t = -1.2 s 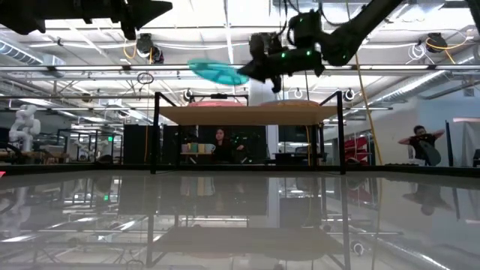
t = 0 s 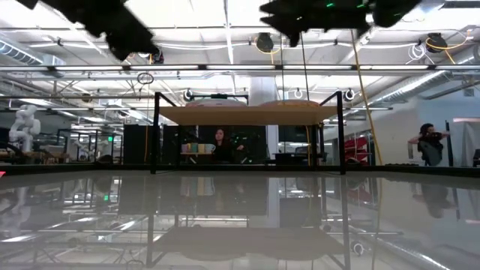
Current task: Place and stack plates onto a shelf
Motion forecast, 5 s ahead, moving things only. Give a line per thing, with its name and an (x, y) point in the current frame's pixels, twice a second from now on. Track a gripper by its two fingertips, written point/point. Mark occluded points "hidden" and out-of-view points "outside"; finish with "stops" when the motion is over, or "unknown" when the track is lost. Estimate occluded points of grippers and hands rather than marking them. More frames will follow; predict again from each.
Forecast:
pink translucent plate: (0, 178) (0, 178) (0, 178) (0, 173) (64, 147) (143, 115) (223, 84) (219, 98) (217, 102) stops
robot's left gripper: (161, 49)/(154, 34) (35, 143)/(5, 120) outside outside (11, 102)/(10, 101) (190, 34)/(190, 34) (203, 83)/(203, 83) (200, 91)/(204, 87) (185, 39)/(188, 33) (147, 14)/(146, 5) (127, 40)/(124, 31)
robot's right gripper: (256, 12)/(256, 22) outside/(312, 7) outside outside/(320, 2) outside outside outside outside outside (370, 19)/(361, 29) (362, 53)/(359, 56)

